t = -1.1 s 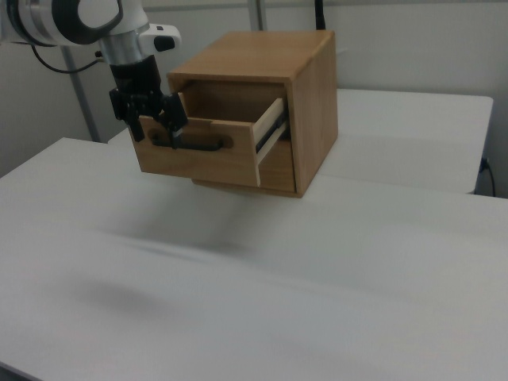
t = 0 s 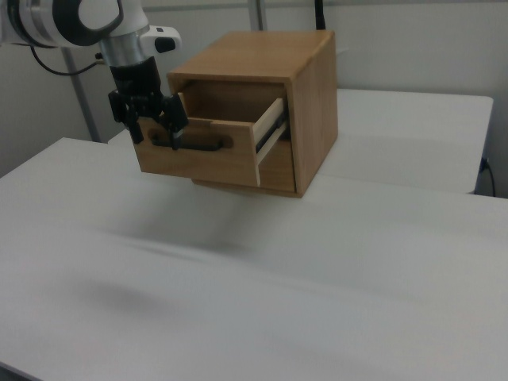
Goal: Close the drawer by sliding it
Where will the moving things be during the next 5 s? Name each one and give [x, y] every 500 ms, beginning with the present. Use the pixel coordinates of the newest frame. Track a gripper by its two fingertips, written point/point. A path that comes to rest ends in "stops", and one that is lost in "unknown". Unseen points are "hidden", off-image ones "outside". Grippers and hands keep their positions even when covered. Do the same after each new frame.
wooden drawer with black handle: [210, 138] [210, 138] [213, 134] [218, 128] [223, 121] [230, 113] [234, 109] stops
gripper: [177, 148]/[142, 142] [174, 159]/[146, 155] [172, 156]/[172, 156] [182, 149]/[182, 149] [208, 127]/[207, 126] [222, 114]/[222, 114] [228, 109]/[228, 109] [231, 106]/[231, 106] [206, 124]/[206, 123] [145, 138]/[142, 137] [148, 154]/[128, 146]

